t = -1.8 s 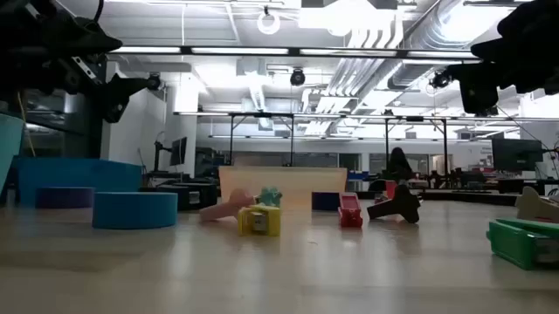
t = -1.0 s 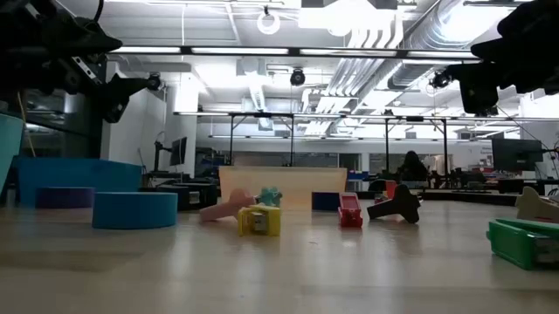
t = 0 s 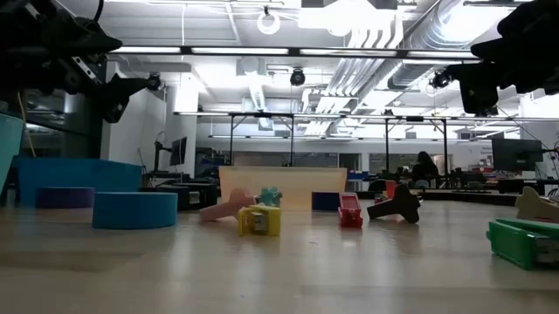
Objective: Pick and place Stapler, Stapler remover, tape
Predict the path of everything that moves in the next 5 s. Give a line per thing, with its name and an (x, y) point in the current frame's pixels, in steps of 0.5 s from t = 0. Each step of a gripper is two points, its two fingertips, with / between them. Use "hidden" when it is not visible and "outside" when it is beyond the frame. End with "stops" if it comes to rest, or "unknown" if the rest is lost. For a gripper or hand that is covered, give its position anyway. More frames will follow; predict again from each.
robot's right gripper: (471, 52)/(449, 69) (471, 52)/(449, 69) (471, 52)/(449, 69) (471, 52)/(449, 69) (459, 59)/(442, 72) (443, 69)/(433, 76) (435, 69)/(430, 81) (427, 91)/(428, 102) (427, 132)/(435, 140) (412, 167)/(424, 173) (387, 169)/(399, 171)

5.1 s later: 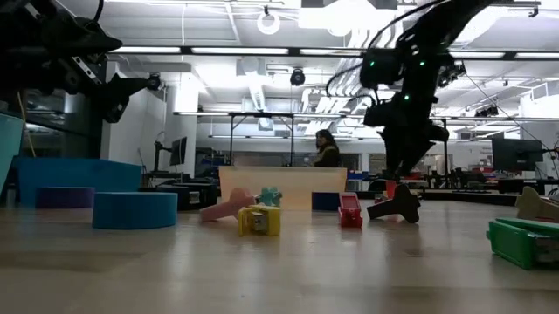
yellow tape roll: hidden hidden hidden hidden hidden hidden hidden (326, 67) (303, 32) (296, 7) hidden
robot's left gripper: (144, 85)/(119, 51) (144, 85)/(119, 51) (144, 85)/(119, 51) (144, 85)/(119, 51) (144, 85)/(119, 51) (144, 85)/(119, 51) (144, 85)/(120, 51) (159, 64)/(147, 30) (161, 71)/(154, 36) (178, 39)/(173, 4) (246, 2)/outside
robot's right gripper: (393, 174)/(405, 175) (392, 192)/(402, 191) (393, 193)/(401, 191) (393, 193)/(400, 191) (398, 206)/(404, 204) (401, 205)/(403, 205) (373, 143)/(374, 145) (313, 55)/(314, 58) (293, 13)/(293, 16) outside outside

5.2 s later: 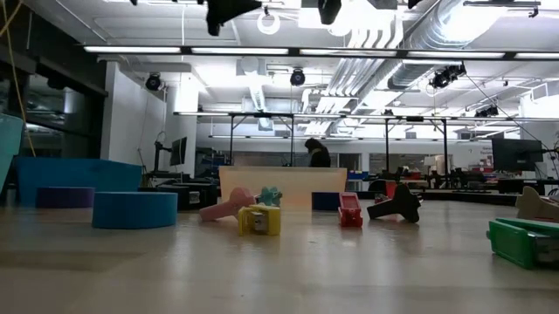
robot's left gripper: (262, 3)/outside (276, 6)/outside outside (285, 0)/outside outside outside (286, 1)/(286, 1) (191, 71)/(191, 71) (123, 117)/(123, 117) (88, 144)/(88, 144) (99, 162)/(99, 162)
robot's right gripper: outside outside outside outside outside outside outside outside/(309, 16) (309, 12)/(314, 33) (311, 19)/(317, 40) (312, 23)/(318, 43)

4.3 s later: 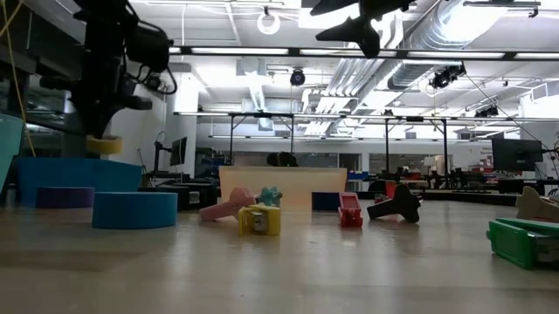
purple tape roll: (66, 197) (66, 197) (66, 197) (66, 197) (66, 197) (66, 197) (66, 197) (65, 197) (66, 194) (80, 175) (84, 160)
robot's left gripper: (94, 137)/(94, 137) (94, 154)/(94, 154) (105, 173)/(105, 173) (99, 177)/(111, 179) (95, 154)/(113, 156) (96, 132)/(116, 130) (61, 147)/(85, 146) (35, 178)/(64, 180) (27, 195)/(47, 198) (64, 175)/(66, 175) (67, 120)/(69, 120)
robot's right gripper: (310, 16)/(316, 37) (312, 22)/(318, 42) (313, 24)/(318, 43) (315, 28)/(321, 47) (316, 30)/(322, 49) (316, 31)/(322, 50) (319, 35)/(324, 53) (321, 37)/(326, 55) stops

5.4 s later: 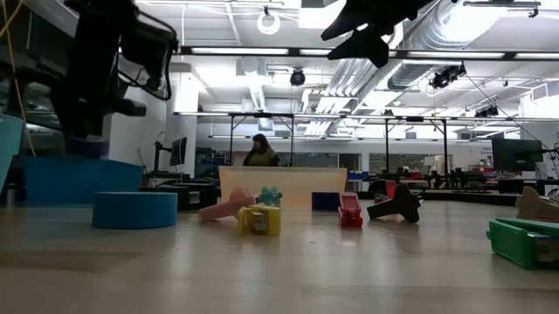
dark blue tape roll: (331, 201) (331, 201) (331, 201) (331, 201) (331, 201) (331, 201) (332, 201) (333, 200) (309, 166) (270, 104) (266, 68)
robot's left gripper: (73, 142)/(75, 143) (80, 166)/(83, 167) (82, 184)/(85, 184) (81, 183)/(96, 185) (113, 154)/(128, 154) (136, 123)/(147, 120) (137, 122)/(148, 118) (137, 122)/(148, 118) (138, 122)/(149, 117) (197, 66)/(200, 53) (228, 8)/outside
robot's right gripper: (322, 39)/(327, 57) (322, 39)/(327, 57) (322, 39)/(327, 57) (327, 47)/(332, 64) (340, 84)/(351, 98) (332, 147)/(347, 157) (339, 189)/(355, 192) (343, 200)/(354, 201) (321, 184)/(323, 185) (264, 70)/(265, 73) (260, 18)/(261, 21)

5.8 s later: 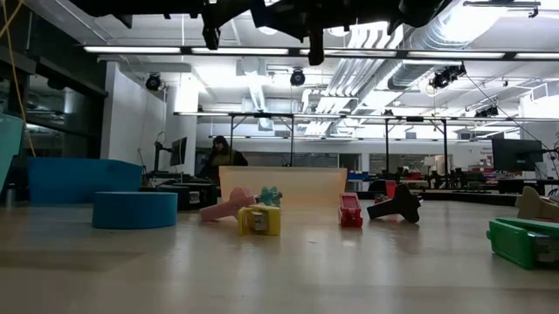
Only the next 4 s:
dark blue tape roll: (259, 10) (254, 24) (248, 38) (230, 60) (190, 96) (151, 131) (114, 151) hidden hidden
robot's left gripper: outside outside outside (234, 68)/(234, 67) (195, 116)/(196, 116) (160, 137)/(161, 136) (125, 150)/(127, 150) (109, 165)/(111, 165) (101, 170)/(102, 170)
robot's right gripper: (261, 16)/(261, 18) (260, 17)/(261, 20) (259, 14)/(264, 30) (289, 35)/(295, 50) (294, 46)/(300, 61) (294, 48)/(301, 63) stops

